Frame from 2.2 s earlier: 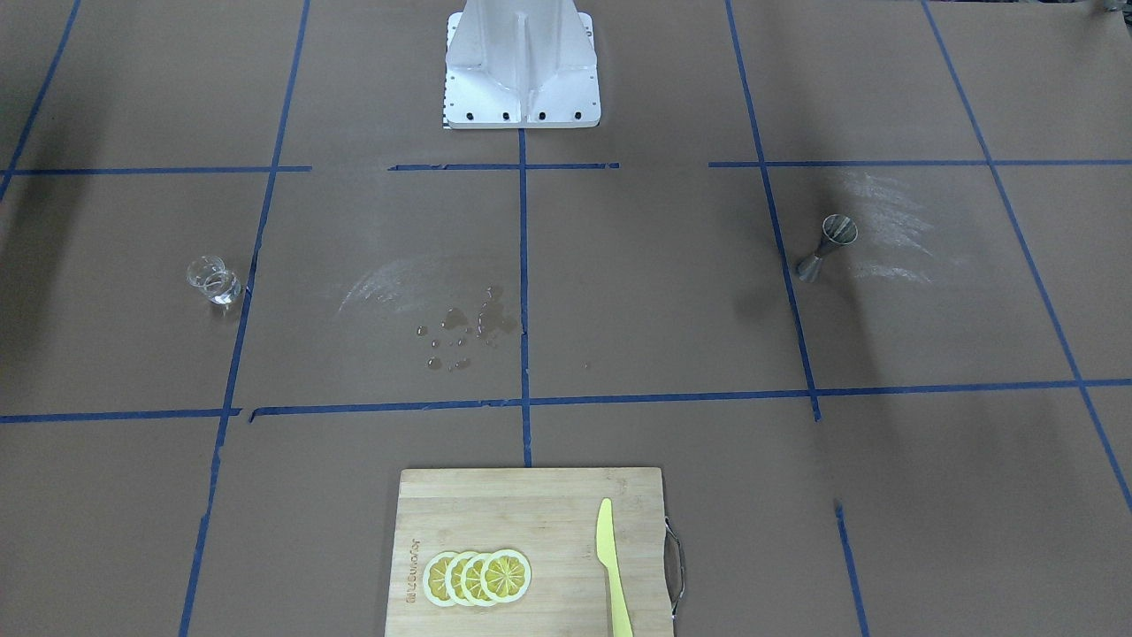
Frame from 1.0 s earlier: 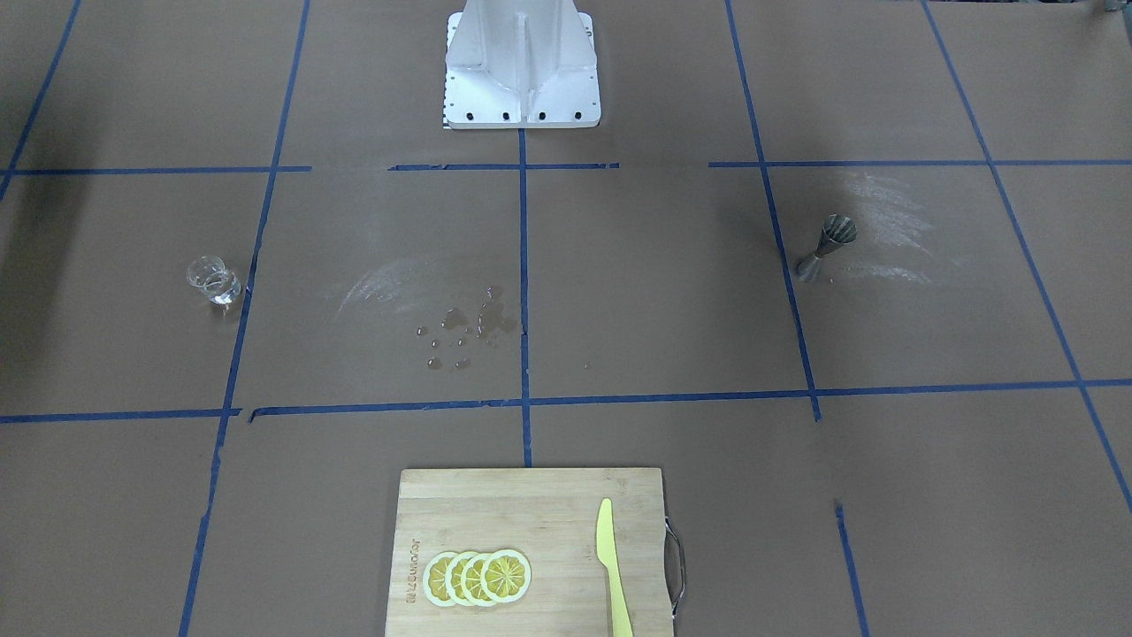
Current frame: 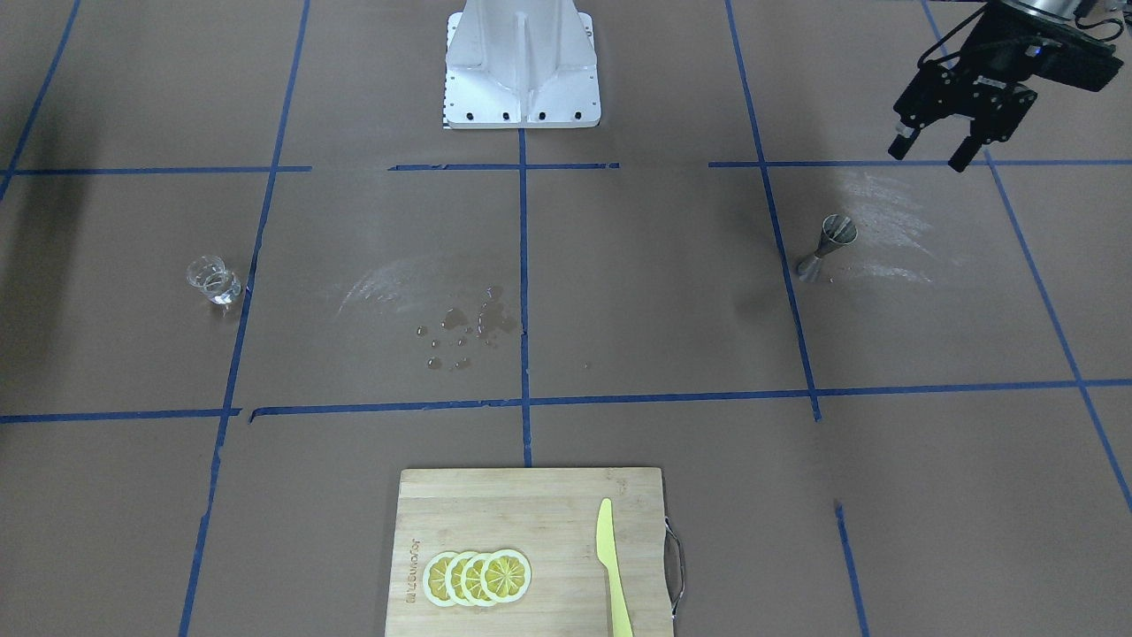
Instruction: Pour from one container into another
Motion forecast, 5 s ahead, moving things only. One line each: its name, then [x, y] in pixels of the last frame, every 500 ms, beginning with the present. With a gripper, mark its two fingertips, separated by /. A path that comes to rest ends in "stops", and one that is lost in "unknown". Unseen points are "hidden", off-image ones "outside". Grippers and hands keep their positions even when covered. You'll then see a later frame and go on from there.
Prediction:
steel double-cone jigger: [828, 246] [828, 246] [828, 246] [828, 246] [828, 246] [828, 246] [828, 246] [828, 246] [833, 244] [822, 232] [811, 220]
robot's left gripper: [953, 171]/[896, 159] [879, 175]/[822, 173] [867, 187]/[812, 193] [858, 226]/[804, 234] [857, 252]/[803, 263] [844, 264]/[791, 274] [832, 265]/[791, 273] [834, 265]/[804, 271] [838, 263]/[817, 267] [829, 260]/[817, 262] [809, 243]/[797, 244]
robot's right gripper: outside outside [103, 170]/[29, 166] [191, 168]/[118, 161] [212, 152]/[140, 148] [230, 137]/[160, 134] [249, 134]/[181, 130] [253, 133]/[185, 129] [254, 132]/[186, 128] [255, 134]/[187, 129] [262, 144]/[193, 139]

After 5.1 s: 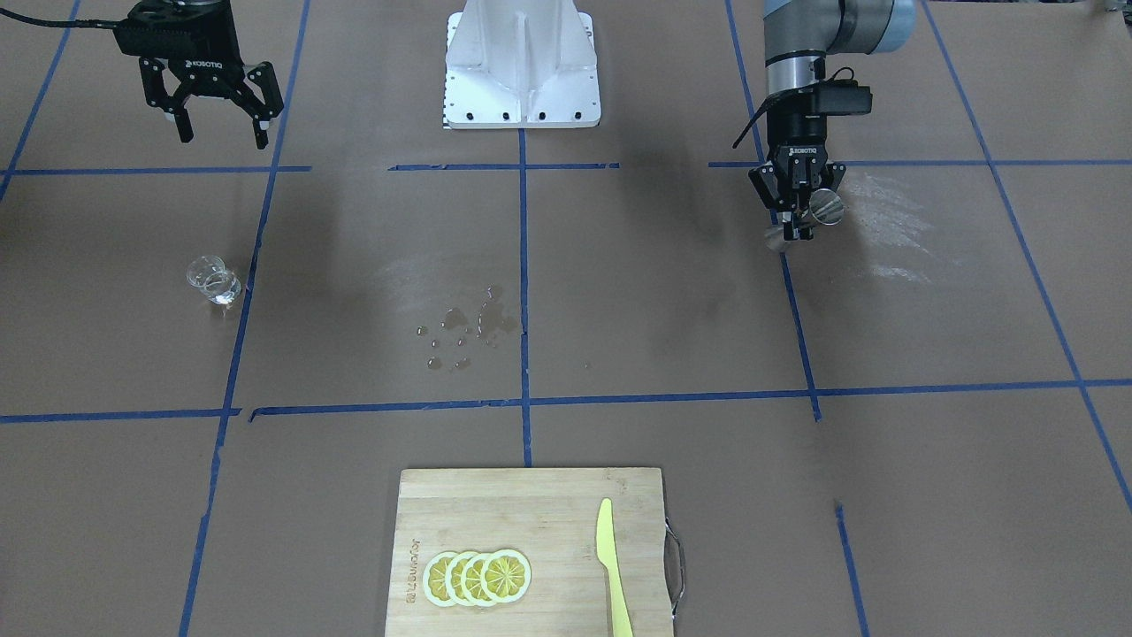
steel double-cone jigger: [808, 218] [782, 212] [756, 207] [745, 210] [733, 213] stops
robot's left gripper: [805, 240]/[792, 241] [780, 232]/[767, 231] [750, 234]/[736, 231] [742, 237]/[728, 234] [722, 236]/[708, 232] stops
robot's right gripper: [261, 148]/[192, 142] [262, 189]/[194, 185] [247, 220]/[179, 217] [237, 244]/[170, 242] [238, 256]/[173, 256] [249, 264]/[183, 264] [233, 280]/[166, 277] [246, 290]/[179, 288] [245, 293]/[181, 291] [239, 297]/[190, 295] [227, 304]/[190, 304]

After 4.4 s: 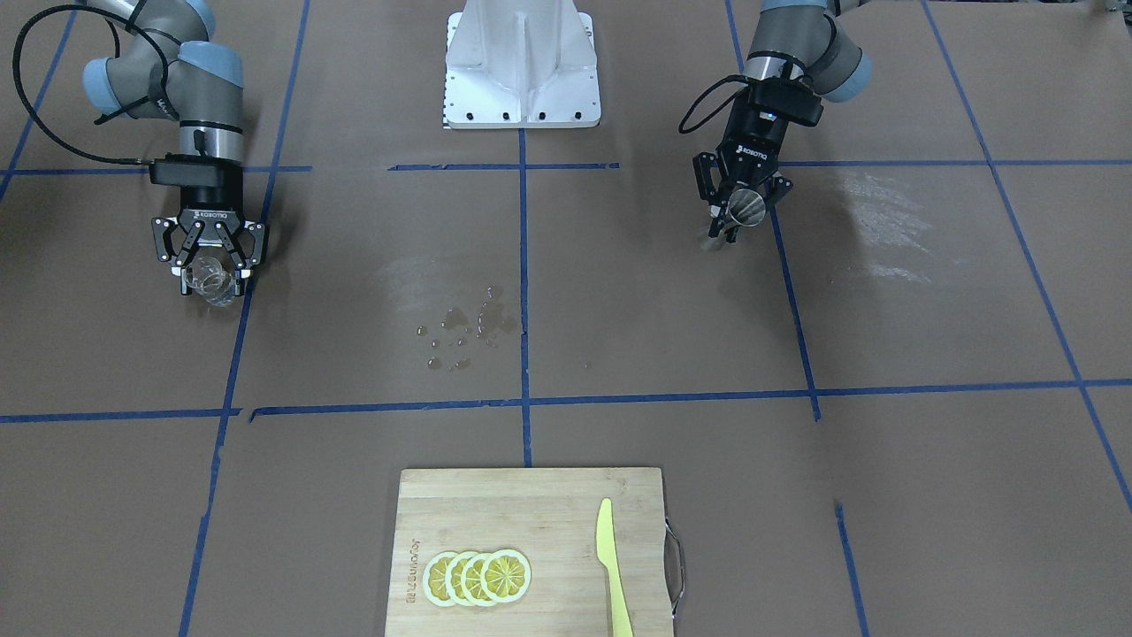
small clear glass cup: [214, 281] [209, 283] [215, 276] [237, 269] [310, 264] [378, 246] [415, 231] [422, 223] [428, 214] stops
steel double-cone jigger: [736, 218] [729, 216] [706, 212] [674, 208] [621, 207] [582, 219] [550, 229] [523, 234] [497, 239] [491, 231] [487, 228]
robot's left gripper: [728, 242]/[714, 238] [723, 242]/[709, 237] [720, 242]/[707, 237] [659, 234]/[645, 228] [612, 237]/[598, 230] [570, 245]/[557, 237] [553, 266]/[540, 257] [520, 269]/[508, 260] [497, 265]/[485, 256] [491, 257]/[479, 247] [484, 251]/[473, 241]
robot's right gripper: [242, 295]/[186, 294] [229, 303]/[192, 303] [226, 301]/[187, 303] [260, 291]/[218, 297] [338, 281]/[297, 293] [414, 263]/[378, 279] [446, 229]/[415, 249] [444, 221]/[416, 242] [441, 227]/[415, 247] stops

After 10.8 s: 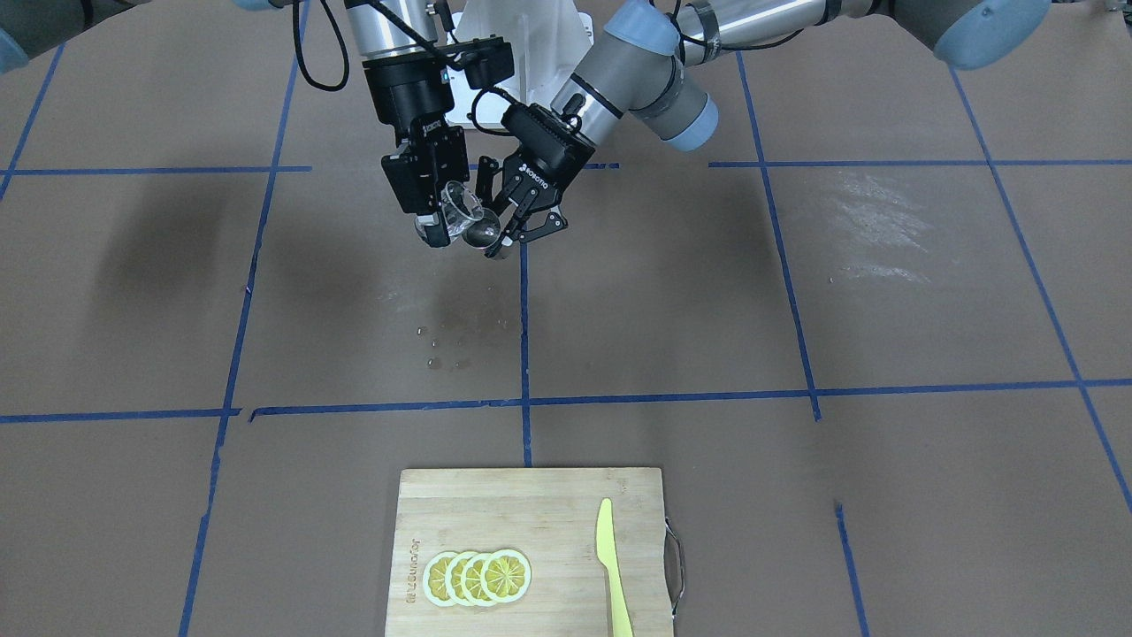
small clear glass cup: [447, 212] [400, 221] [353, 230] [306, 239] [264, 248] [220, 256] [176, 263] [151, 268] [157, 269] [164, 271] [167, 270]
steel double-cone jigger: [485, 228] [493, 236] [501, 244] [532, 253] [635, 269] [726, 268] [816, 264] [870, 262] stops
robot's left gripper: [485, 255]/[474, 245] [486, 257]/[475, 247] [491, 264]/[479, 254] [524, 276]/[510, 266] [625, 294]/[610, 287] [746, 288]/[731, 283] [849, 292]/[834, 291] [865, 287]/[852, 288] stops
robot's right gripper: [458, 229]/[441, 244] [428, 239]/[398, 255] [383, 248]/[344, 264] [337, 252]/[294, 268] [298, 265]/[255, 277] [233, 273]/[193, 278] [190, 282]/[150, 283] [173, 295]/[132, 294] [172, 302]/[134, 299] [184, 298]/[148, 294] [189, 295]/[154, 292]

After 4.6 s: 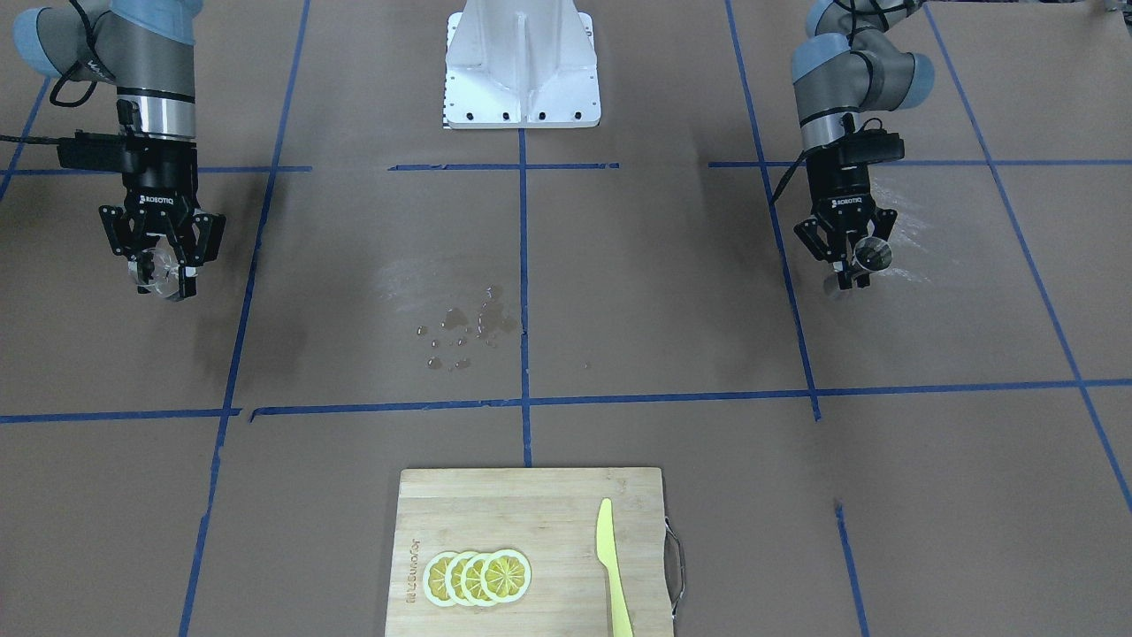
small clear glass cup: [164, 271] [167, 270] [170, 269] [170, 269] [170, 269] [170, 269] [170, 269] [170, 271] [174, 274] [182, 277] [189, 281]
robot's left gripper: [863, 288]/[849, 290] [866, 292]/[852, 294] [875, 291]/[862, 293] [871, 291]/[858, 293] [868, 291]/[855, 293] [868, 289]/[849, 292] [874, 286]/[838, 291] [866, 275]/[809, 283] [868, 257]/[809, 262] [856, 236]/[797, 236] [849, 211]/[789, 204]

